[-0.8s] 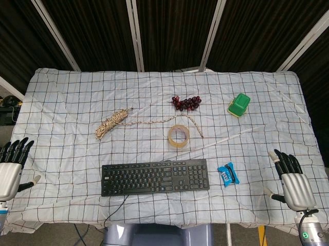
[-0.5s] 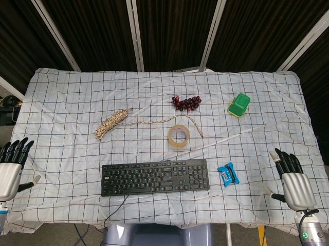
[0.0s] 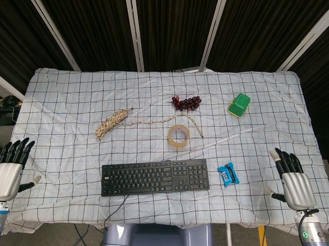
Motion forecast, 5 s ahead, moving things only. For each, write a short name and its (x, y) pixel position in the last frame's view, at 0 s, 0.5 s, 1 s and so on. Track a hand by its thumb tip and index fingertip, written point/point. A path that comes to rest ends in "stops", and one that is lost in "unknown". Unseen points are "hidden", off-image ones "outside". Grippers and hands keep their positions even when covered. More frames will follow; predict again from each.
right robot hand: (266, 187)/(271, 151) (249, 186)/(252, 150) (226, 187)/(223, 160) (213, 190)/(205, 171) (207, 191)/(199, 175) (204, 191)/(197, 173) (203, 190)/(197, 171) (202, 190)/(196, 171) (202, 192)/(196, 172) (196, 187)/(191, 166) (206, 175)/(203, 149)

